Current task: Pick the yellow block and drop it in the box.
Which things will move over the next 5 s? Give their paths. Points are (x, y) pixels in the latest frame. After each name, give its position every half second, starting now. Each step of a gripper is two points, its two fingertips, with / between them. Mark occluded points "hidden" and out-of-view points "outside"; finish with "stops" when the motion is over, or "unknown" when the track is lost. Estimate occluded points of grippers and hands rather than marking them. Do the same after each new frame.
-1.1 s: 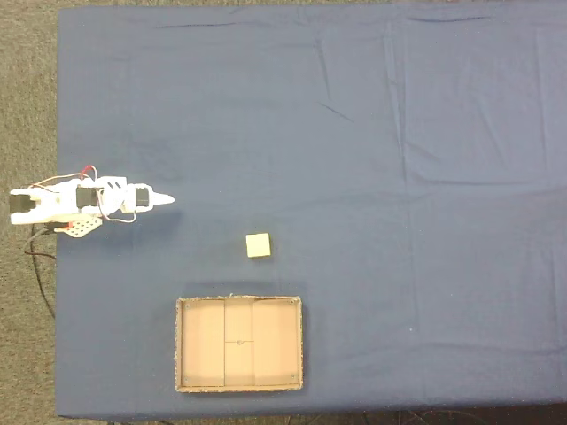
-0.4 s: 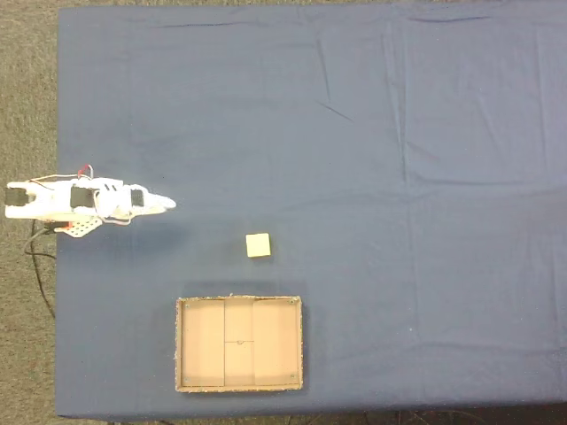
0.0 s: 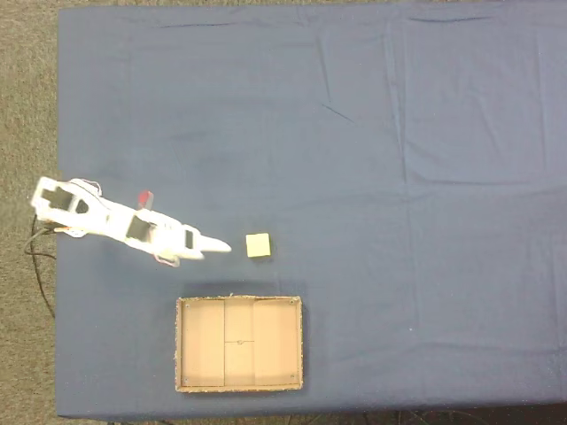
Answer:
yellow block: (258, 245) (258, 245) (258, 245) (227, 287) (208, 324) (232, 335) (241, 333) stops
gripper: (206, 255)/(228, 249) (245, 247)/(268, 242) (250, 246)/(267, 241) (239, 253)/(254, 250) (207, 336)/(221, 336) (225, 337)/(240, 336) (213, 309)/(213, 309) (181, 200)/(181, 200) (173, 195)/(173, 195) (174, 201)/(174, 201) (174, 201)/(174, 201)

